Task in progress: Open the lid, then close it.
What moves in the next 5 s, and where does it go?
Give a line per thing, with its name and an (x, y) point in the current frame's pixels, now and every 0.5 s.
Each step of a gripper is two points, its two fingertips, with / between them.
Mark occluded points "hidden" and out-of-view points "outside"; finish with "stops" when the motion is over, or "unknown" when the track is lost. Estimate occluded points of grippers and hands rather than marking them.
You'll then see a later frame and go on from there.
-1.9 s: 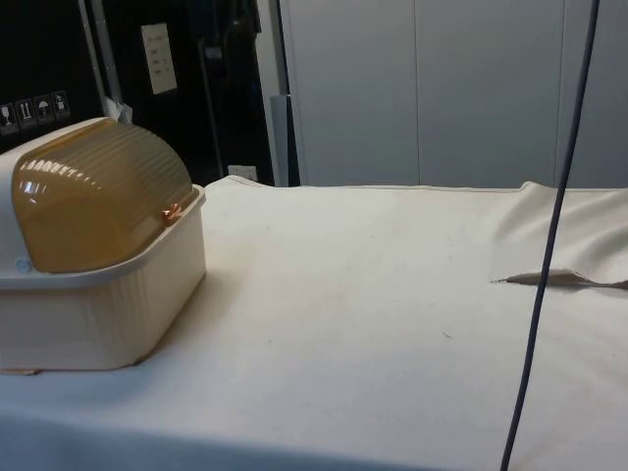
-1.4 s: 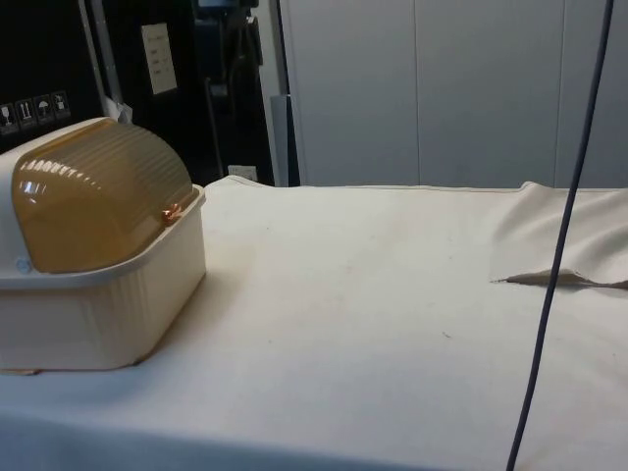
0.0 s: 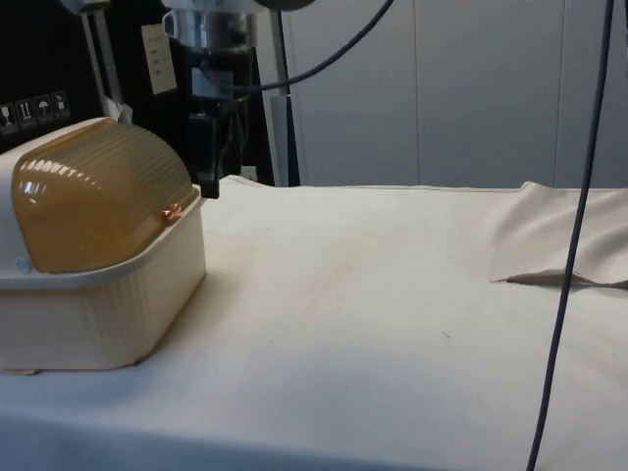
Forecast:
translucent amber lid with copper handle: (100, 196) (100, 196) (100, 196) (100, 196) (100, 196) (102, 194) (93, 193) (84, 191) (79, 189) (73, 184) (71, 179)
black two-finger gripper: (210, 196)/(233, 174) (200, 213)/(224, 188) (189, 222)/(214, 197) (182, 222)/(208, 198) (182, 225)/(200, 207) (186, 219)/(191, 215) (177, 217)/(182, 213) (168, 213)/(172, 209) (160, 205)/(164, 201) (150, 190)/(155, 186) (135, 174)/(140, 170)

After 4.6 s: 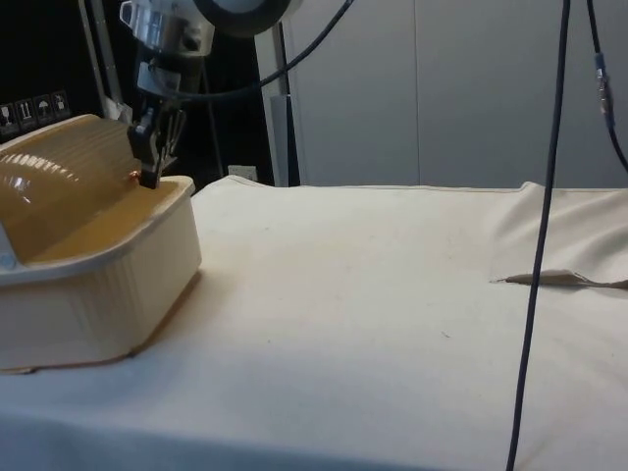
translucent amber lid with copper handle: (72, 183) (71, 179) (64, 177) (58, 176) stops
black two-finger gripper: (148, 186)/(153, 183) (132, 171)/(136, 167) (111, 156)/(116, 153) (90, 142)/(95, 139) (77, 119)/(82, 116) (67, 94)/(73, 92) (61, 75)/(67, 73) (59, 70)/(70, 67) (47, 70)/(79, 61) (36, 72)/(82, 58) (27, 80)/(58, 71)

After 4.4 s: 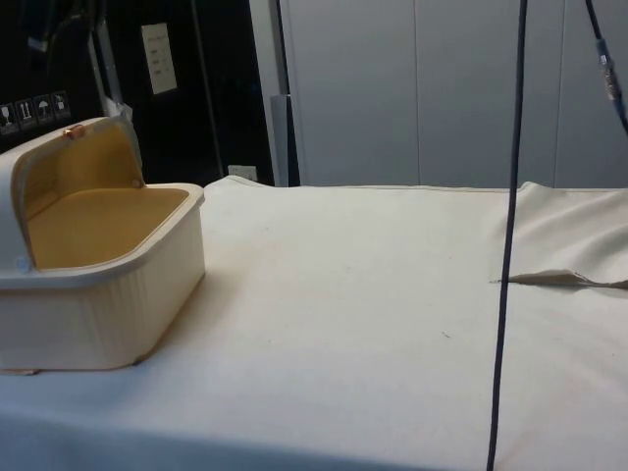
black two-finger gripper: (37, 71)/(86, 56) (29, 78)/(63, 68) (20, 86)/(39, 80) (15, 94)/(22, 92) (25, 101)/(31, 99) (35, 108)/(41, 106) (42, 116)/(48, 114) (46, 125)/(52, 123) (49, 134)/(55, 131) (53, 137)/(59, 134) (50, 128)/(56, 125)

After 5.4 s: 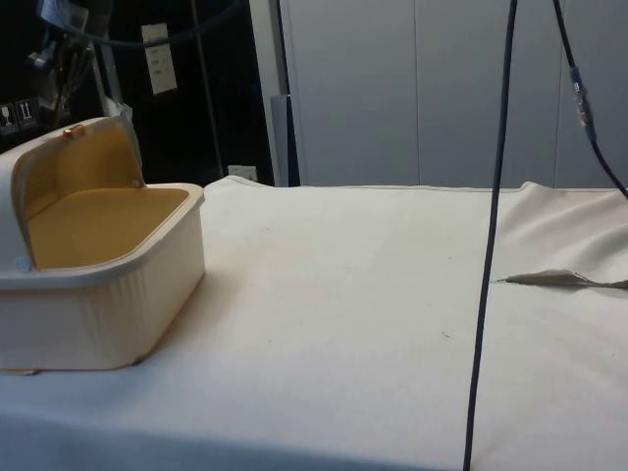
translucent amber lid with copper handle: (57, 176) (57, 176) (57, 176) (57, 176) (58, 176) (60, 176) (64, 176) (69, 176) (77, 181) (89, 188) (96, 193)
black two-finger gripper: (46, 127)/(52, 124) (52, 125)/(58, 122) (55, 125)/(61, 122) (55, 128)/(61, 126) (59, 131)/(65, 128) (66, 134)/(72, 131) (80, 139)/(86, 136) (95, 145)/(101, 142) (119, 156)/(125, 153) (144, 177)/(149, 174) (168, 194)/(173, 191)

